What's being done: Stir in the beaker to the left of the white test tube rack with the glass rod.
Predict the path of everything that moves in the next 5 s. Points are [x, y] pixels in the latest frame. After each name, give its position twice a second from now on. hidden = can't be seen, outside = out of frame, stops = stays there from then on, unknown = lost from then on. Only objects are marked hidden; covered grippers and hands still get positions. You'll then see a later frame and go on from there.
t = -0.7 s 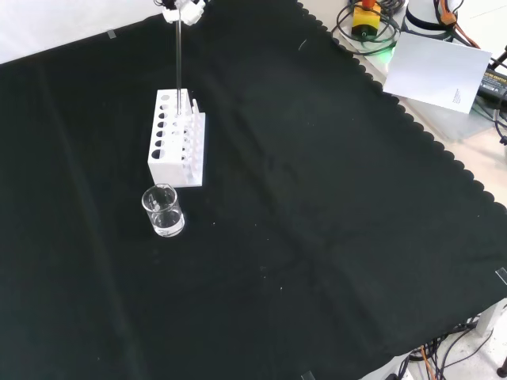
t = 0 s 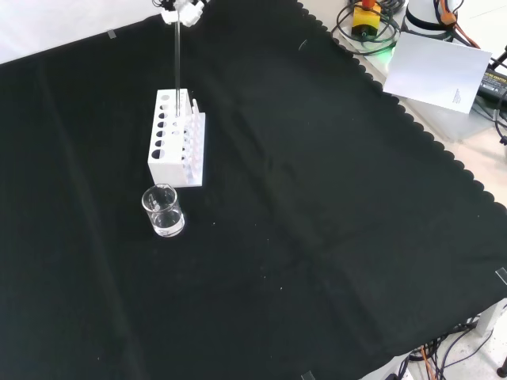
glass rod: [177, 63] [167, 74] [157, 85] [158, 111] [157, 126] [156, 138] [151, 148] [150, 158] [154, 164] [152, 169] [148, 174]
robot's hand: [179, 20] [173, 27] [157, 38] [156, 62] [155, 87] [152, 95] [143, 108] [140, 116] [144, 128] [154, 131] [141, 140]

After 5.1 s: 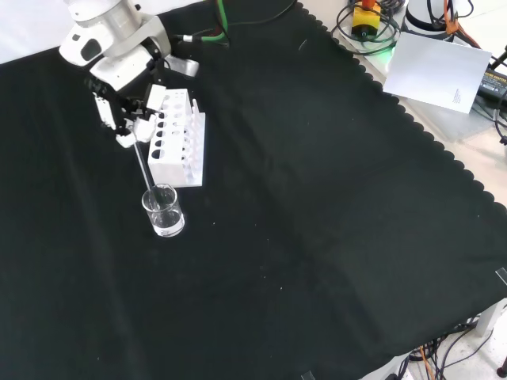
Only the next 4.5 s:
glass rod: [147, 175] [140, 169] [144, 170] [147, 172] [148, 171] [150, 165] [158, 162] [148, 177] [145, 174] [159, 157]
robot's hand: [136, 140] [129, 133] [157, 125] [153, 133] [133, 139] [141, 127] [150, 125] [139, 142] [135, 139] [152, 117]

